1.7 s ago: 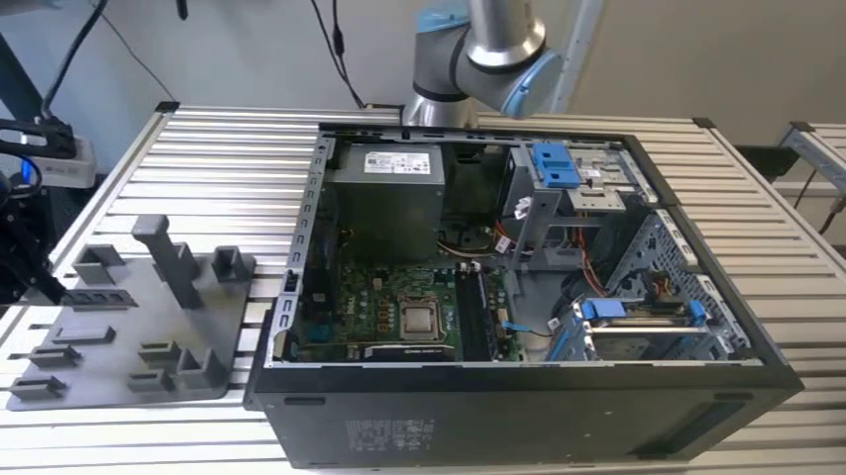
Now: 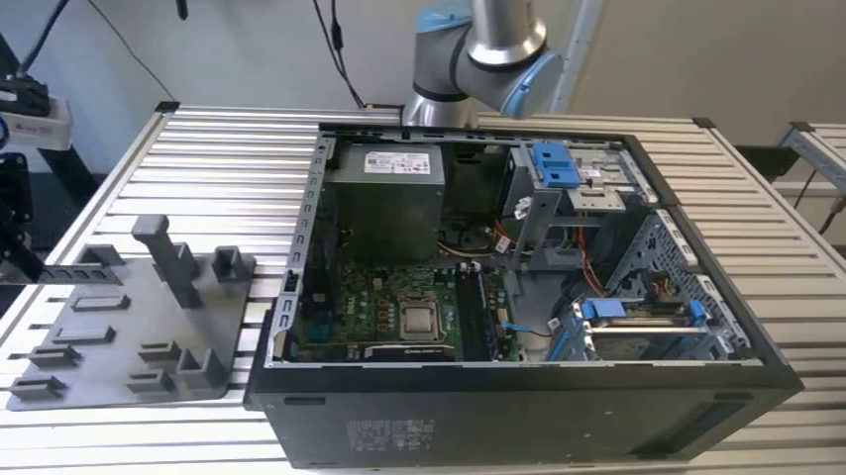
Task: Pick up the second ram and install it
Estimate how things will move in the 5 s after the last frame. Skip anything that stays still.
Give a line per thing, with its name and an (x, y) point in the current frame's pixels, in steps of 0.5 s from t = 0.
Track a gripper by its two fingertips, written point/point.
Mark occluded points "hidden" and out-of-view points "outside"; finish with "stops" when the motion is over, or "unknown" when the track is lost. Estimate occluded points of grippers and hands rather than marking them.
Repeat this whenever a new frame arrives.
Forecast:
RAM stick: (45, 274) (38, 267) (31, 260) (24, 253) (17, 246) (10, 238) (4, 231) (0, 225) stops
gripper: (29, 274)/(26, 278) (22, 267)/(20, 271) (15, 259)/(12, 263) (6, 250)/(3, 254) outside outside outside outside stops

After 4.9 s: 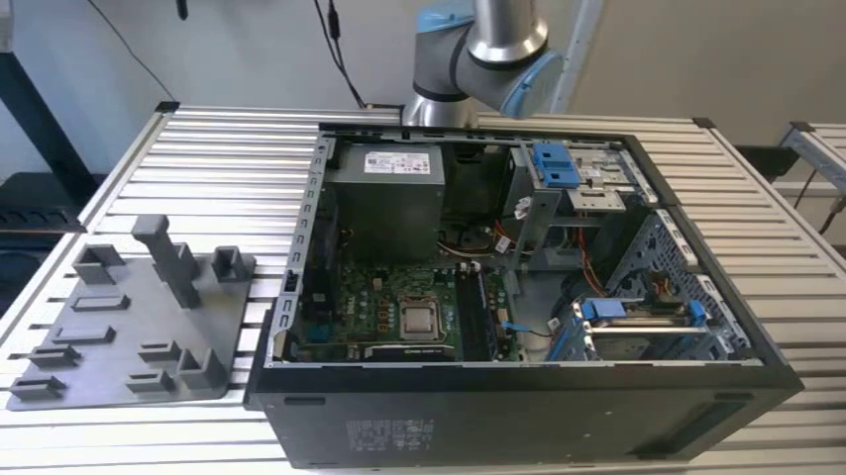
RAM stick: (0, 220) (16, 220) (33, 219) (49, 219) (68, 219) (88, 219) (108, 219) (125, 219) (144, 219) (164, 219) (181, 219)
gripper: outside outside (10, 215)/(7, 219) (31, 215)/(28, 219) (51, 215)/(48, 219) (72, 215)/(70, 219) (92, 216)/(90, 219) (113, 216)/(111, 219) (133, 216)/(131, 219) (152, 216)/(150, 219) (170, 216)/(168, 219)

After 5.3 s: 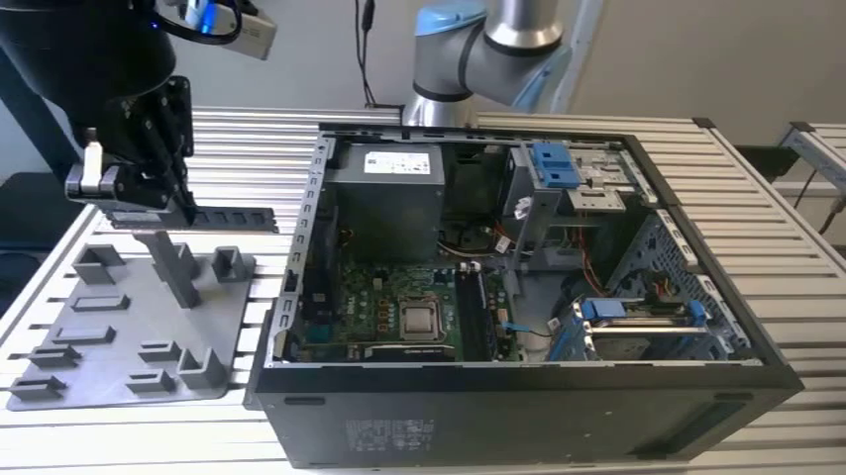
RAM stick: (192, 219) (207, 219) (223, 219) (242, 219) (263, 218) (283, 218) (304, 218) (325, 218) (347, 218) (368, 218) (388, 218)
gripper: (181, 216)/(179, 219) (200, 216)/(199, 219) (219, 216)/(218, 219) (238, 216)/(237, 219) (257, 216)/(256, 220) (276, 216)/(275, 219) (296, 216)/(295, 220) (317, 216)/(316, 220) (338, 216)/(338, 220) (360, 216)/(359, 220) (381, 216)/(380, 220)

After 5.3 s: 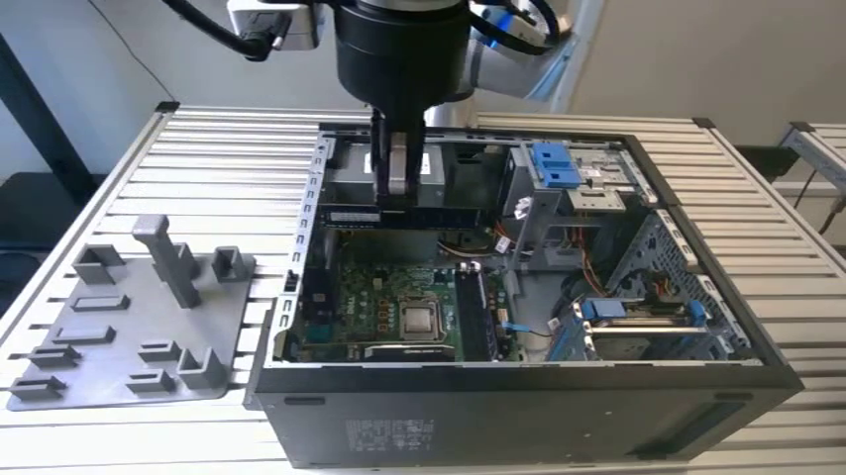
RAM stick: (400, 218) (420, 218) (440, 218) (461, 218) (481, 218) (502, 218) (513, 216) (516, 214) (520, 211) (524, 209) (520, 199)
gripper: (393, 216)/(393, 220) (413, 216)/(413, 220) (432, 216)/(433, 220) (452, 216)/(453, 220) (473, 216)/(474, 220) (492, 216)/(493, 220) (511, 216)/(512, 220) (520, 216)/(521, 220) (521, 216)/(522, 219) (518, 208)/(519, 212) (512, 199)/(513, 202)

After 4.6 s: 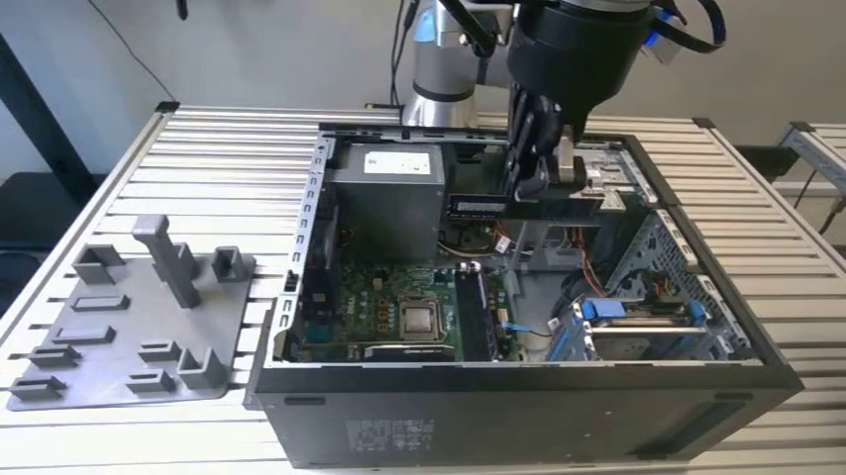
RAM stick: (525, 208) (519, 197) (513, 184) (508, 170) (506, 164) stops
gripper: (517, 206)/(517, 210) (511, 196)/(512, 200) (505, 184)/(506, 187) (500, 169)/(501, 172) (497, 160)/(498, 163) stops

